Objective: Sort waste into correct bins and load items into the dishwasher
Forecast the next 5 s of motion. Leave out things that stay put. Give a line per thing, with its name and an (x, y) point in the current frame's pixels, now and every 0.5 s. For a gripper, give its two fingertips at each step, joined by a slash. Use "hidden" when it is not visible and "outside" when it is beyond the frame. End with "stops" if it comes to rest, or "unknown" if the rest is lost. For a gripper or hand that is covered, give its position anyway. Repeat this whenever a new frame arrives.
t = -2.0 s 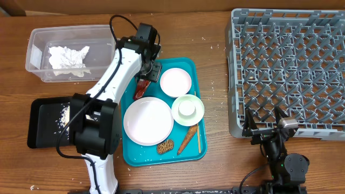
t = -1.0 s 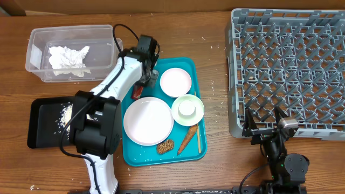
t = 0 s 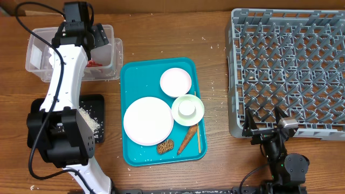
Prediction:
robot's left gripper: (77, 44)/(99, 36) (120, 64)/(141, 61) (141, 78)/(162, 79) (162, 83)/(184, 89) (167, 103)/(187, 110) (147, 96)/(173, 101) (90, 91)/(117, 79) (84, 91)/(109, 77) stops
robot's right gripper: (247, 110)/(275, 107) (247, 110)/(275, 107) (247, 110)/(275, 107) (247, 110)/(275, 107) (247, 110)/(275, 107) (247, 110)/(275, 107) (247, 110)/(275, 107) (247, 110)/(275, 107) (234, 133)/(250, 110) (246, 122)/(260, 101) (209, 90)/(226, 83)

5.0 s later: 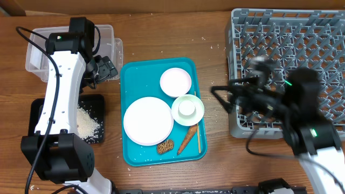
white cup: (187, 108) hidden hidden hidden hidden hidden (262, 43) (321, 60) (343, 68) (340, 70) (337, 73)
robot's right gripper: (209, 90)/(226, 83) (175, 106)/(198, 95) (173, 115)/(195, 104) (179, 114)/(200, 104) (177, 116)/(191, 109) (176, 101)/(191, 95) (252, 35)/(272, 37) outside outside (313, 31)/(332, 46) (193, 49)/(214, 45)

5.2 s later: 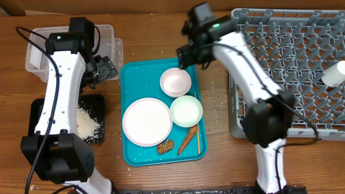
small pink bowl: (176, 82) (176, 82) (176, 82) (176, 82) (182, 76) (213, 46) (269, 29) (290, 28) (284, 31) (285, 33) (298, 36)
robot's right gripper: (180, 67)/(198, 61) (154, 86)/(169, 79) (149, 85)/(164, 78) (155, 86)/(166, 83) (161, 82)/(161, 82) (178, 46)/(178, 46) (285, 14)/(285, 14) (291, 19)/(291, 19) (289, 23)/(289, 23) (289, 27)/(289, 27) (309, 32)/(309, 33)

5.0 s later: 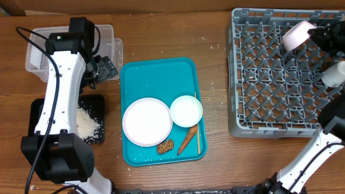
small pink bowl: (298, 36) (299, 44) (301, 53) (301, 56) (299, 56) (298, 56) stops
robot's right gripper: (309, 32)/(309, 33) (332, 29)/(336, 38) (320, 31)/(327, 42) (322, 49)/(322, 49) (310, 54)/(310, 54) (300, 42)/(300, 42) (283, 38)/(283, 38) (183, 71)/(205, 70) (170, 93)/(187, 95) (171, 99)/(186, 103) (176, 104)/(182, 106)

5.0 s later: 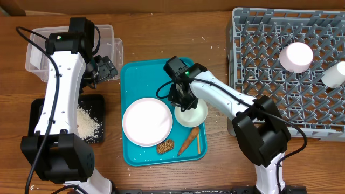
pale green bowl: (191, 112) (228, 94) (265, 77) (295, 65) (290, 64) (288, 69) (291, 72) (295, 72) (302, 76) (306, 89) (306, 93)
robot's right gripper: (176, 104)/(182, 106) (176, 90)/(176, 90) (238, 63)/(238, 63) (292, 54)/(292, 54) (289, 58)/(289, 58) (289, 62)/(289, 62) (292, 65)/(292, 65) (295, 65)/(295, 65) (312, 65)/(314, 70) (315, 77)/(325, 90) (336, 74)/(344, 84)

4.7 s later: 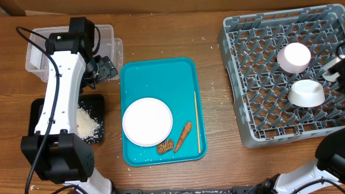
robot's right gripper: (328, 75)/(339, 89) (325, 72)/(327, 74) (312, 83)/(312, 83) (312, 88)/(312, 88) (314, 101)/(314, 101) (275, 73)/(285, 80) (224, 67)/(244, 69) (227, 69)/(245, 71) (225, 73)/(242, 75) (227, 73)/(236, 75) (230, 70)/(235, 72)

